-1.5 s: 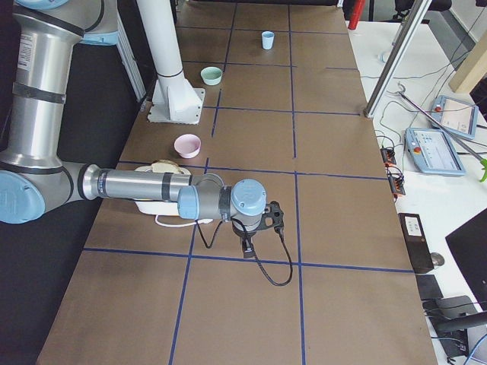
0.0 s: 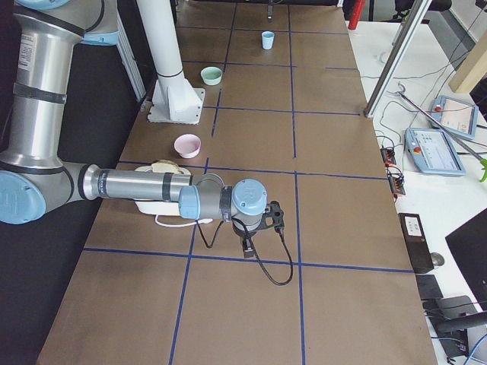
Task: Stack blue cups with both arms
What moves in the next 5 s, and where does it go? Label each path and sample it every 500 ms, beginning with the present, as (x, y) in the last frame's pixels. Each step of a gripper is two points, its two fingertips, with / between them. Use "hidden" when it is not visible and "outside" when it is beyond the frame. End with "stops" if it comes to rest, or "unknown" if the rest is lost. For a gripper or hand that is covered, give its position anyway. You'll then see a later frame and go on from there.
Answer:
light blue cup: (267, 40) (267, 40) (267, 40) (267, 40) (267, 42) (269, 60) (270, 78) (270, 91) (269, 97) (267, 102) (267, 103)
robot's left gripper: (273, 14)/(273, 20) (272, 21)/(272, 27) (272, 27)/(272, 33) (272, 33)/(271, 38) (272, 37)/(272, 37) (279, 40)/(279, 40) (281, 62)/(281, 62) (277, 90)/(277, 90) (275, 96)/(275, 96) (273, 88)/(274, 95) (273, 58)/(271, 66)

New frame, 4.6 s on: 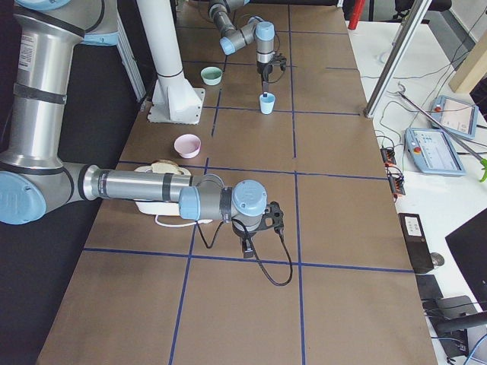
light blue cup: hidden hidden hidden hidden hidden hidden (250, 206) (257, 190) (264, 175) (270, 157) (271, 113)
robot's left gripper: (272, 84)/(274, 92) (273, 50)/(271, 58) (280, 8)/(274, 15) outside outside stops
robot's right gripper: (241, 225)/(246, 250) (241, 225)/(246, 251) (242, 224)/(247, 250) (248, 213)/(253, 237) (256, 195)/(259, 217) (255, 198)/(257, 219) (251, 205)/(252, 224) (250, 217)/(250, 220) (255, 204)/(255, 205) (269, 163)/(269, 164) (270, 117)/(269, 117)

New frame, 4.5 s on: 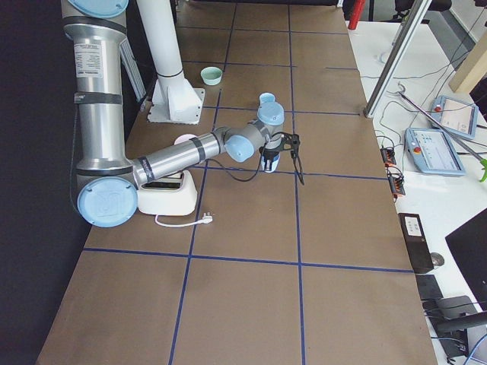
light blue cup: (270, 160) (271, 117) (270, 93) (268, 90) (267, 96) (267, 101) (267, 101) hidden hidden (267, 101) (267, 101)
robot's right gripper: (268, 167)/(268, 168) (270, 120)/(270, 121) (266, 92)/(266, 93) (265, 93)/(264, 94) (264, 95)/(264, 96) (268, 92)/(264, 100) (276, 105)/(274, 119) (279, 157)/(284, 175) (261, 204)/(269, 227) (245, 224)/(250, 250) (242, 228)/(247, 254)

